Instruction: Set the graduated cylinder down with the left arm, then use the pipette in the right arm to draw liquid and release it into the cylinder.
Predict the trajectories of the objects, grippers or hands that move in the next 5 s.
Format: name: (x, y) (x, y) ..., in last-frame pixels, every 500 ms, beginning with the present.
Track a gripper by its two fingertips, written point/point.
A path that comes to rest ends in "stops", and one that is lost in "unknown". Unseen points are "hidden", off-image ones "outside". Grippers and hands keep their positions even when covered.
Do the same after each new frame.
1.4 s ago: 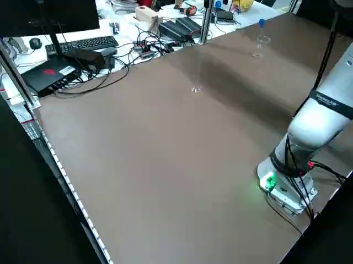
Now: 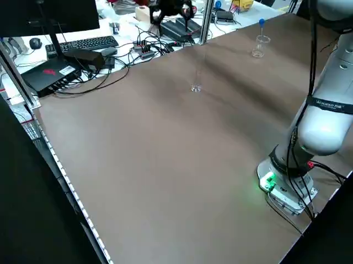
left gripper: (156, 25)/(187, 21) (161, 31)/(188, 32) (166, 37)/(189, 43) (170, 43)/(191, 53) (178, 50)/(198, 61) (186, 58)/(205, 69) (189, 61)/(207, 72) (191, 63)/(207, 73) (192, 64)/(207, 74) (194, 66)/(204, 72) (195, 67)/(202, 71)

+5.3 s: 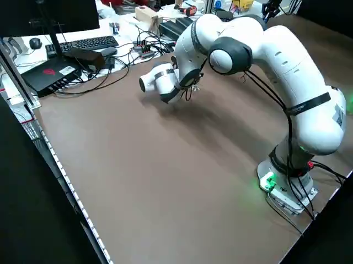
clear glass graduated cylinder: (199, 70) hidden hidden hidden (202, 62) hidden hidden hidden hidden hidden hidden
glass pipette with blue bulb: (261, 35) (264, 30) (266, 25) (267, 22) (267, 19) (269, 17) (268, 15) (268, 14) stops
left gripper: (196, 68)/(202, 71) (199, 63)/(205, 67) (202, 59)/(208, 63) (201, 58)/(207, 62) (202, 56)/(208, 60) (210, 51)/(216, 55) (225, 47)/(231, 51) (231, 47)/(237, 51) (234, 49)/(240, 53) (236, 50)/(243, 55) (234, 49)/(246, 56)
right gripper: (263, 20)/(266, 22) (265, 16)/(269, 17) (268, 11)/(272, 13) (268, 9)/(273, 10) (269, 6)/(273, 8) (270, 4)/(275, 5) (270, 2)/(275, 3) outside outside outside outside

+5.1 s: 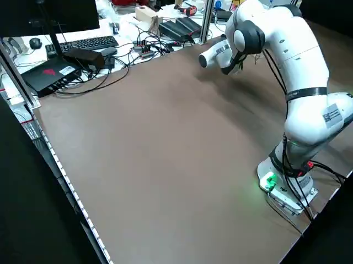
glass pipette with blue bulb: (266, 12) hidden hidden hidden hidden hidden hidden (262, 9) (258, 8) (256, 8) (255, 10)
left gripper: (233, 48)/(246, 56) (228, 43)/(243, 52) (223, 38)/(240, 48) (217, 34)/(236, 44) (204, 34)/(223, 39) (191, 35)/(209, 33) (188, 28)/(207, 26) (186, 21)/(205, 18) (193, 17)/(211, 14) (198, 15)/(215, 12) (198, 15)/(215, 12)

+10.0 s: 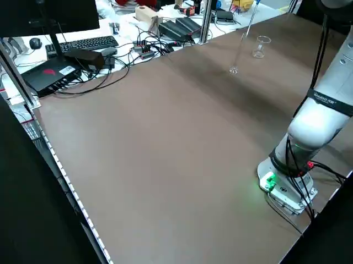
glass pipette with blue bulb: (253, 15) (253, 15) (253, 15) (253, 15) (252, 15) (252, 15) (252, 15) (252, 14) (253, 13) (254, 10) (256, 8)

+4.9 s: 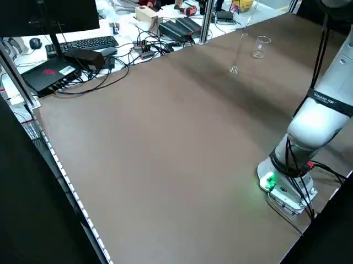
glass pipette with blue bulb: (255, 8) (263, 8) (266, 12) (269, 17) (270, 22) (269, 27) (267, 32) (264, 34) (261, 35) stops
right gripper: outside outside outside outside (271, 7)/(276, 9) (269, 14)/(273, 16) (267, 19)/(271, 21) (266, 20)/(270, 21) (267, 16)/(274, 17) outside outside

